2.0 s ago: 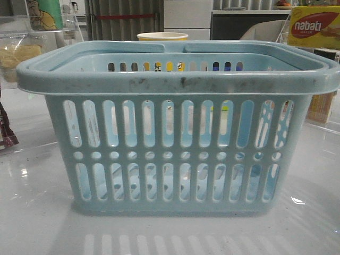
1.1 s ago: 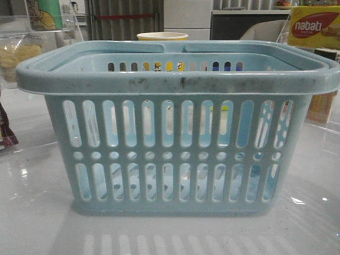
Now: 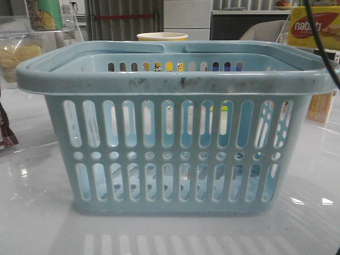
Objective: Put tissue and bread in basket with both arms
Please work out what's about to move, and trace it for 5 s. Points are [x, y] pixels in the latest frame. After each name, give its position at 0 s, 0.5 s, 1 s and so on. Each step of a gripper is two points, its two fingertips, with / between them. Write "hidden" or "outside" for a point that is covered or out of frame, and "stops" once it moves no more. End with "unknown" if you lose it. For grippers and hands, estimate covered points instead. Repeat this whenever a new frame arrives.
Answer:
bread in clear wrapper: [19, 60] [19, 60] [19, 60] [19, 60] [19, 60] [19, 60] [19, 60] [19, 60] [60, 40] [101, 20] [147, 43]
left gripper: outside outside outside outside [0, 35]/[17, 33] [0, 53]/[22, 53] [1, 46]/[21, 46] [5, 57]/[23, 60] outside outside [124, 6]/[139, 6]

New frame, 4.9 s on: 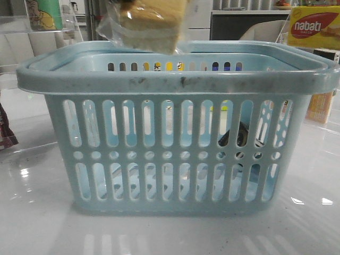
bread in clear wrapper: [149, 22] [139, 136] [139, 139] stops
left gripper: [125, 3]/[136, 3] [118, 21]/[151, 20] outside outside outside outside outside outside outside outside outside

